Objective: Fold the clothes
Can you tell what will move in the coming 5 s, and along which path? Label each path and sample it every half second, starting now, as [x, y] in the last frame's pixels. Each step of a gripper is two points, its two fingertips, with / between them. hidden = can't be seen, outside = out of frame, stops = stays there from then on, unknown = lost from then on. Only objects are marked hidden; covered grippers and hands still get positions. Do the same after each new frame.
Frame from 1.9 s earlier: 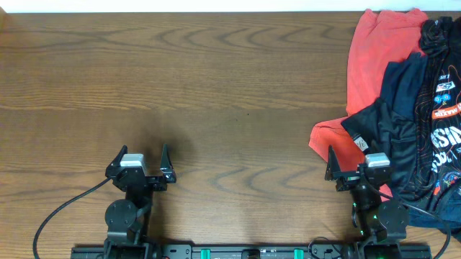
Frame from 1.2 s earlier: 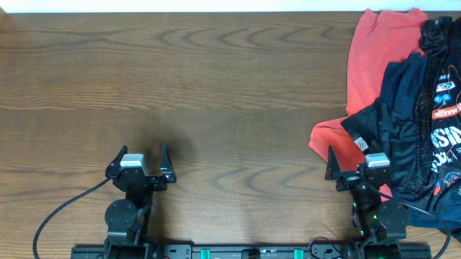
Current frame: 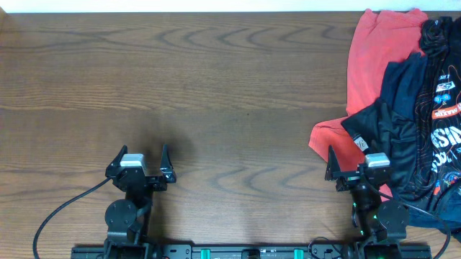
robot's left gripper: [127, 146]/[165, 145] [127, 146]/[165, 145] [135, 149]/[171, 148] [136, 146]/[173, 143] [150, 148]/[184, 145] stops
robot's right gripper: [332, 146]/[372, 142] [332, 146]/[372, 142] [334, 145]/[373, 143] [342, 125]/[380, 129] [342, 137]/[372, 140] [359, 138]/[372, 140] [358, 140]/[375, 142] [357, 134]/[377, 136] [354, 136]/[373, 139] [357, 136]/[370, 138] [359, 138]/[367, 139]

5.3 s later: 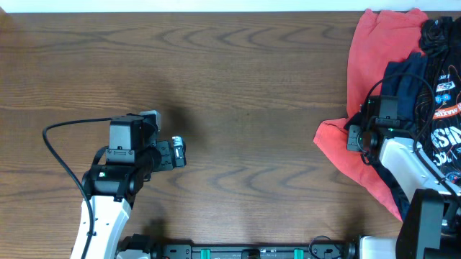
black printed jersey: [421, 126] [403, 114] [362, 108] [355, 110] [357, 110] [358, 108] [287, 111] [233, 115] [232, 115] [225, 119] [209, 127]
robot's left gripper: [151, 147]/[185, 145] [151, 145]/[185, 143] [151, 145]/[185, 143] [172, 150]/[202, 144] [233, 155]/[259, 148] [259, 150]/[259, 149] [125, 102]/[138, 89] [173, 150]/[189, 137] [220, 158]/[238, 149] [200, 155]/[200, 155] [116, 163]/[122, 153]
robot's right gripper: [363, 139]/[363, 139] [282, 110]/[282, 110] [196, 127]/[199, 123] [276, 100]/[304, 92] [325, 105]/[359, 105] [326, 108]/[360, 108] [325, 109]/[360, 108] [337, 116]/[358, 116] [337, 117]/[362, 118] [337, 117]/[362, 118] [348, 124]/[365, 125]

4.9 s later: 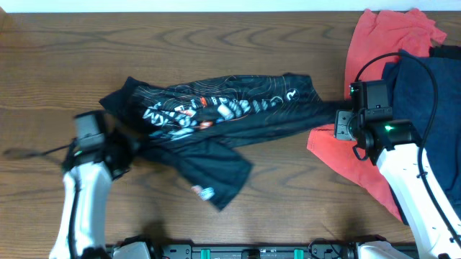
black printed jersey: [212, 125] [207, 128] [207, 128] [208, 128] [208, 130] [209, 134] [209, 138] stops
red shirt: [372, 101] [372, 101] [377, 100] [386, 97] [391, 96] [390, 96] stops
robot's left gripper: [129, 152]/[130, 151] [141, 187]/[151, 172] [161, 190]/[172, 177] [169, 170]/[170, 169] [163, 176]/[163, 175] [134, 190]/[134, 189] [126, 191]/[126, 190] [126, 192]/[127, 191] [126, 192]/[127, 191] [128, 191]/[128, 190] [128, 177]/[129, 177]
robot's right gripper: [343, 120]/[367, 122] [343, 136]/[348, 136] [323, 148]/[329, 150] [350, 135]/[356, 137] [400, 141]/[407, 148] [348, 105]/[361, 107] [312, 131]/[326, 132] [316, 151]/[333, 155] [310, 151]/[321, 155] [316, 159]/[316, 159] [327, 144]/[333, 146]

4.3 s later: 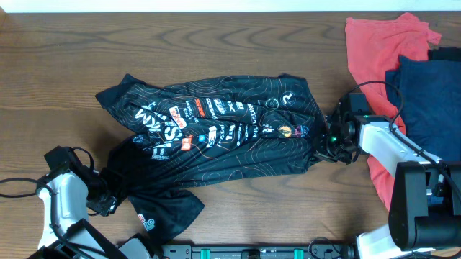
black printed jersey: [207, 140] [208, 139] [209, 138] [210, 137] [210, 137] [210, 137] [209, 123] [207, 101] [204, 78] [200, 52] [197, 26]
robot's left gripper: [127, 192]/[127, 192] [130, 181]/[130, 180] [128, 177]/[128, 176] [128, 177]/[128, 176] [128, 177]/[128, 176] [128, 177]/[128, 176] [125, 162]/[125, 162] [90, 103]/[91, 102] [53, 64]/[54, 64] [78, 46]/[79, 46] outside
robot's right gripper: [316, 156]/[316, 156] [325, 150]/[325, 150] [325, 158]/[341, 163] [321, 167]/[338, 173] [319, 160]/[335, 166] [322, 161]/[322, 161] [328, 135]/[328, 135] [363, 73]/[363, 73] [422, 44]/[422, 44] [392, 40]/[392, 40] outside

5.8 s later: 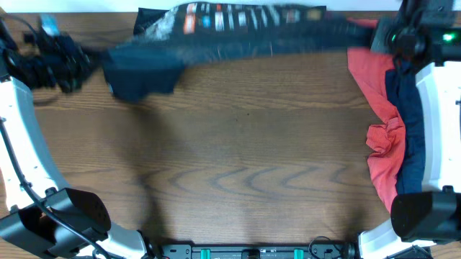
black printed jersey: [216, 42] [228, 93] [233, 110] [226, 94] stops
robot's left gripper: [108, 60]/[109, 59] [131, 147]/[132, 147] [138, 171]/[139, 170] [124, 112]/[125, 111] [130, 114]/[142, 104] [126, 138]/[140, 127] [125, 139]/[139, 128] [125, 139]/[139, 128] [125, 138]/[139, 127] [125, 138]/[139, 127] [130, 134]/[146, 123]
robot's right gripper: [385, 43]/[385, 43] [366, 129]/[366, 129] [362, 141]/[362, 141] [355, 102]/[357, 103] [347, 104]/[353, 106] [308, 121]/[320, 123] [308, 121]/[319, 122] [312, 125]/[312, 125] [327, 92]/[327, 92] [343, 80]/[344, 81] [338, 102]/[348, 104]

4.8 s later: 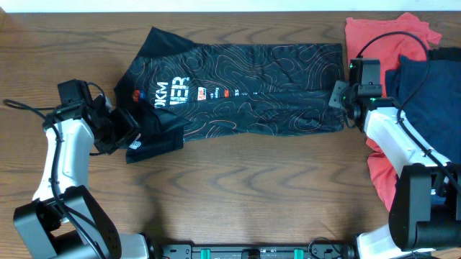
black printed jersey: [225, 92] [225, 92] [225, 92] [228, 93] [229, 94] [229, 94] [229, 94] [229, 94] [230, 95] [226, 115] [222, 121]
robot's left gripper: [125, 138]/[140, 126] [139, 134]/[155, 125] [149, 132]/[149, 132] [140, 89]/[141, 89] [138, 99]/[146, 93] [136, 104]/[149, 96] [141, 94]/[142, 94] [136, 99]/[147, 91] [133, 134]/[145, 125] [128, 167]/[138, 161] [119, 165]/[136, 153]
robot's right gripper: [340, 90]/[350, 93] [336, 105]/[345, 107] [332, 124]/[336, 125] [337, 131]/[340, 132] [337, 131]/[341, 133] [336, 131]/[341, 133] [337, 131]/[341, 133] [335, 126]/[342, 128] [336, 131]/[343, 133] [342, 154]/[346, 155] [339, 137]/[348, 140]

